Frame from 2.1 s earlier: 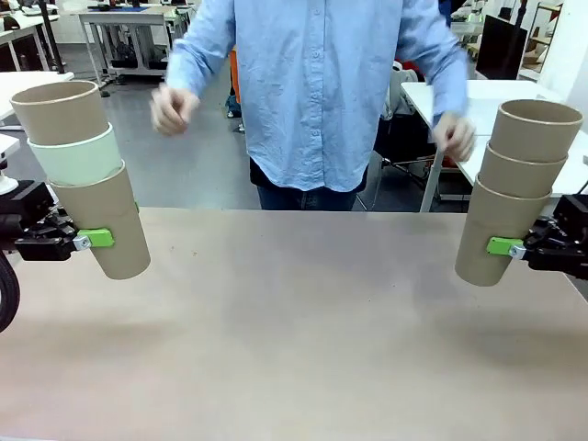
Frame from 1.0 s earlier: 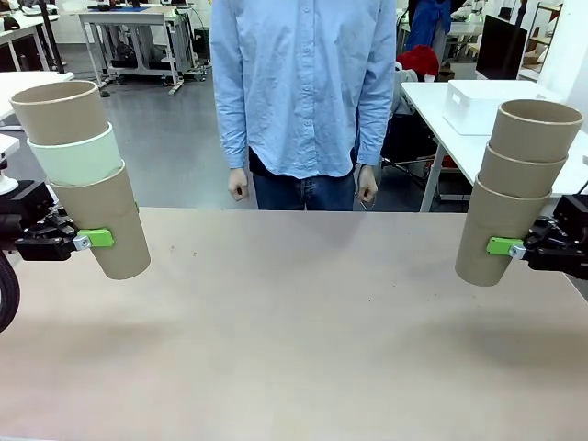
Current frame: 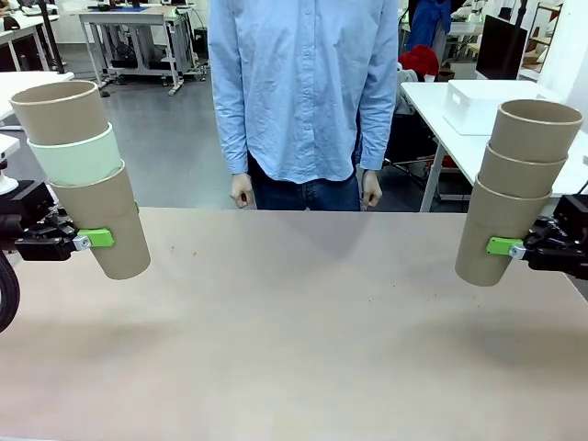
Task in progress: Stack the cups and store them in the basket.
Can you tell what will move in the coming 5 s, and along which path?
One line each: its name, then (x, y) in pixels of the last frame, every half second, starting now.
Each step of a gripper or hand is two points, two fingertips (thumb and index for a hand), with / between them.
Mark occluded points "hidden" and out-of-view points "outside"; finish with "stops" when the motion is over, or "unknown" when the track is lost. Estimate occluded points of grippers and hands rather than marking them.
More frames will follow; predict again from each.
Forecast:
white plastic basket: (503, 107) (503, 107) (503, 107) (503, 107) (503, 107) (503, 107) (503, 107) (503, 107) (497, 104) (492, 101) (484, 93)
hand on the left: (251, 204)/(243, 206) (253, 198)/(246, 200) (252, 194)/(245, 196) (256, 203)/(250, 205) (295, 206)/(289, 209) (341, 194)/(335, 197) (383, 171)/(378, 174) (479, 120)/(477, 129) (503, 103)/(502, 113) (527, 87)/(527, 97) (519, 75)/(521, 86)
hand on the right: (364, 206)/(370, 205) (358, 204)/(365, 204) (354, 202)/(361, 203) (356, 181)/(361, 184) (360, 165)/(363, 167) outside outside outside outside outside outside

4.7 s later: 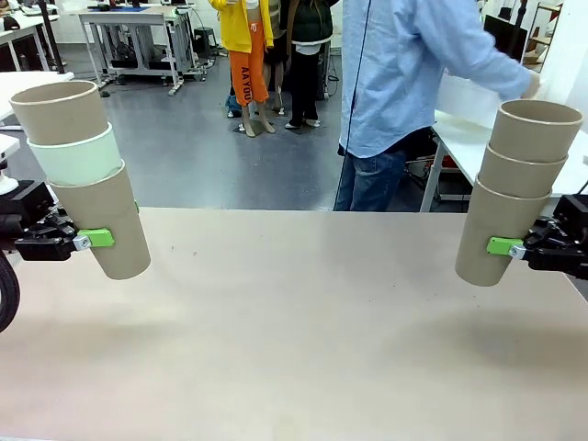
white plastic basket: (490, 100) (479, 89) (464, 84) (426, 103) (389, 123) (354, 143) (320, 164) (316, 194) (311, 233) (312, 245) (310, 246)
hand on the left: (537, 80)/(537, 91) (507, 72)/(510, 82) (469, 69)/(474, 79) (399, 85)/(404, 99) (329, 101)/(334, 119) (275, 110)/(275, 126) (241, 121)/(243, 135) (220, 147)/(224, 160) (199, 186)/(208, 196) (195, 197)/(206, 206) (194, 192)/(204, 202)
hand on the right: outside outside (442, 52)/(457, 54) (434, 65)/(443, 74) (425, 77)/(429, 95) (420, 106)/(413, 120) (406, 134)/(400, 149) (420, 153)/(413, 169) (429, 187)/(417, 196) (431, 199)/(419, 208) (429, 204)/(417, 213)

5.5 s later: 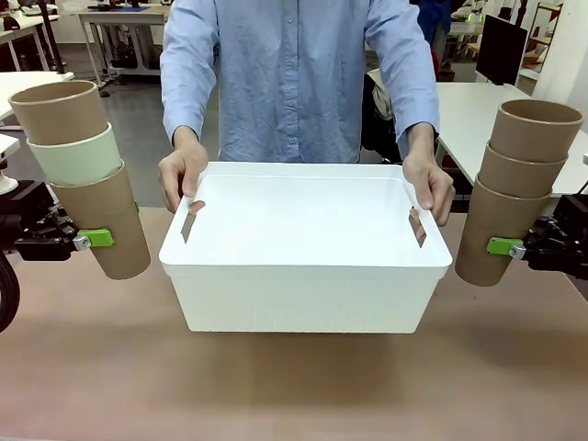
brown and mint cup stack: (88, 177) (88, 177) (88, 177) (82, 160) (82, 102) (176, 108) (269, 113) (284, 164) (299, 214) (310, 246) (314, 249)
white plastic basket: (305, 248) (308, 244) (311, 242) (313, 242) (313, 242) (311, 242) (309, 242) (309, 241) (309, 240) stops
hand on the left: (189, 195)/(200, 204) (188, 208)/(201, 216) (187, 218)/(202, 225) (189, 221)/(204, 227) (190, 223)/(205, 229) (188, 223)/(203, 229) (187, 222)/(200, 230) (188, 222)/(201, 230) (190, 222)/(202, 230) (192, 222)/(204, 229) (194, 222)/(207, 227)
hand on the right: (426, 207)/(413, 214) (425, 185)/(415, 194) (425, 168)/(416, 177) (426, 169)/(417, 177) (427, 171)/(419, 178) (425, 172)/(417, 179) stops
robot's left gripper: (112, 238)/(136, 208) (112, 238)/(136, 208) (112, 238)/(136, 208) (108, 231)/(133, 203) (78, 154)/(111, 137) (131, 122)/(157, 107) (242, 187)/(249, 161) (272, 226)/(273, 198) (275, 270)/(276, 241) (286, 295)/(287, 265) (294, 291)/(291, 261)

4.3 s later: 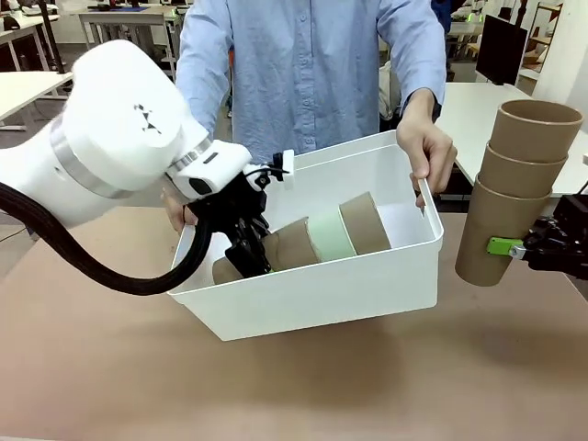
brown and mint cup stack: (308, 244) (312, 248) (317, 251) (307, 269) (296, 287) (291, 276) (294, 277) (298, 274) (302, 272) (309, 275) (317, 281)
all-brown cup stack: (514, 190) (514, 190) (514, 190) (514, 190) (514, 190) (514, 190) (514, 190) (514, 190) (514, 190) (516, 184) (520, 175)
white plastic basket: (310, 240) (313, 240) (315, 240) (314, 242) (311, 245) (303, 244) (305, 245) (294, 241) (284, 236) stops
hand on the left: (191, 222)/(202, 230) (193, 222)/(206, 228) (195, 222)/(210, 226) (196, 227)/(210, 230) (196, 232)/(210, 234) (181, 201)/(193, 208) (182, 198)/(194, 205) (183, 174)/(191, 183) (183, 150)/(188, 161) (188, 141)/(191, 152) (195, 141)/(196, 152)
hand on the right: (420, 175)/(414, 180) (423, 176)/(416, 180) (427, 177)/(419, 180) (424, 185)/(416, 186) (420, 194)/(413, 195) (427, 202)/(414, 204) (433, 205)/(418, 207) (426, 218)/(409, 218) (419, 231)/(400, 230) (416, 239)/(397, 237) (416, 245)/(396, 242)
robot's left gripper: (280, 289)/(281, 259) (292, 293)/(291, 263) (297, 292)/(295, 259) (296, 275)/(294, 242) (238, 204)/(243, 176) (76, 130)/(100, 106) outside/(22, 131) outside/(24, 140) stops

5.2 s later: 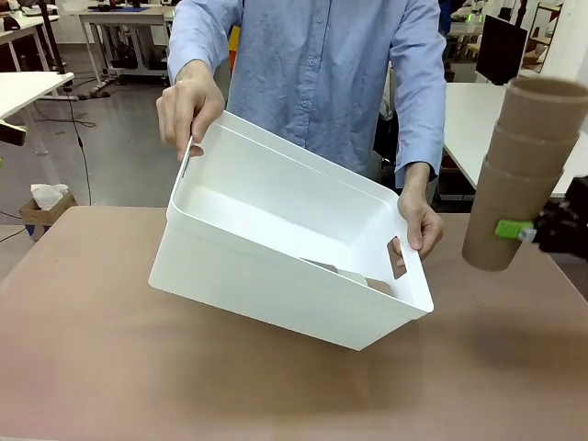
all-brown cup stack: (522, 171) (500, 102) (402, 99) (322, 134) (311, 163) (317, 172) (323, 180) (320, 189) (306, 198) (290, 218) (297, 229)
robot's right gripper: (475, 202)/(495, 227) (473, 130)/(488, 147) (394, 137)/(388, 157) (337, 165)/(325, 190) (333, 189)/(322, 217) (347, 198)/(338, 229) (348, 202)/(339, 233) (345, 206)/(338, 236) (328, 213)/(319, 240) (316, 227)/(306, 256) (315, 223)/(303, 254)

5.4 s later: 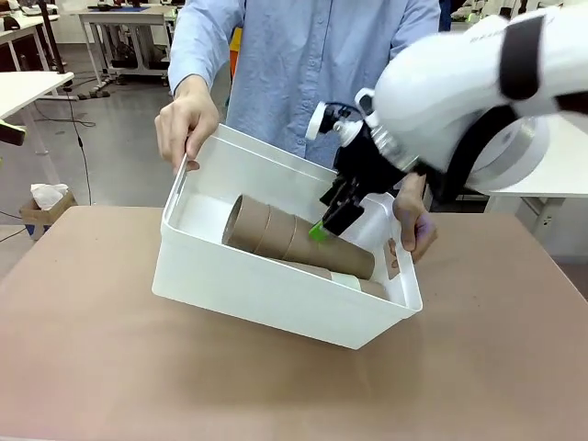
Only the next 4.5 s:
brown and mint cup stack: (316, 284) (312, 277) (312, 263) (311, 249) (311, 238) hidden hidden hidden hidden hidden
all-brown cup stack: (296, 240) (296, 235) (299, 225) (303, 215) (305, 200) (303, 164) hidden hidden (298, 120) (314, 112)
white plastic basket: (279, 241) (277, 234) (279, 225) (280, 217) (283, 202) (291, 164) (296, 130) (294, 127) (294, 126) (324, 116)
hand on the left: (190, 157)/(195, 166) (175, 161)/(183, 169) (174, 159)/(183, 168) (173, 157)/(183, 167) (176, 148)/(187, 159) (198, 112)/(205, 124) (217, 83)/(222, 94) (216, 85)/(221, 95) (213, 87)/(219, 96) (243, 79)/(244, 94)
hand on the right: (409, 249)/(391, 245) (405, 229)/(389, 231) (406, 208)/(391, 212) (407, 188)/(393, 193) (406, 165)/(394, 172) (398, 130)/(387, 140) (388, 96)/(379, 108) (377, 95)/(369, 106) (369, 92)/(361, 103) (386, 78)/(379, 90)
robot's right gripper: (328, 200)/(317, 228) (396, 138)/(396, 161) (465, 137)/(472, 162) (477, 137)/(488, 165) stops

